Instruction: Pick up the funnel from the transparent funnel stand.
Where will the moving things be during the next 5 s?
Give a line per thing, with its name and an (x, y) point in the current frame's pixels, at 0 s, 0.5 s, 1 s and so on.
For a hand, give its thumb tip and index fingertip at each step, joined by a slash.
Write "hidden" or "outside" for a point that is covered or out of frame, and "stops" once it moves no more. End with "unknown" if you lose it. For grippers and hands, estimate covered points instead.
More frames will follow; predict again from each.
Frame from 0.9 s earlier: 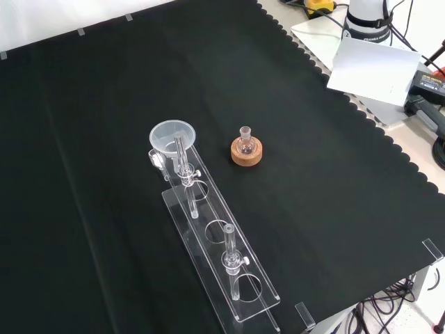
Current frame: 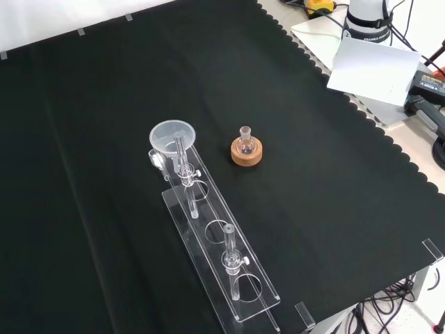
white robot hand: outside outside outside outside (198, 49)/(136, 45) (212, 82)/(147, 83) (219, 110)/(149, 116) (218, 123)/(145, 132) (212, 130)/(141, 141) (206, 136)/(137, 147) (203, 139)/(137, 152)

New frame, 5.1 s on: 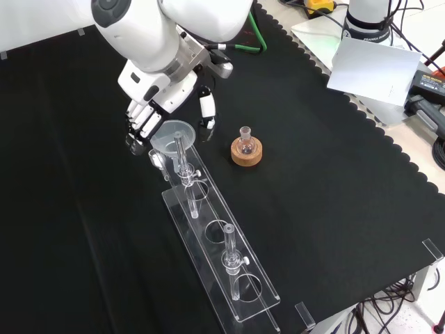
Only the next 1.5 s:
translucent plastic funnel: (172, 141) (172, 141) (174, 139) (175, 124)
white robot hand: (203, 139)/(138, 152) (204, 143)/(140, 158) (200, 142)/(146, 152) (201, 128)/(144, 133)

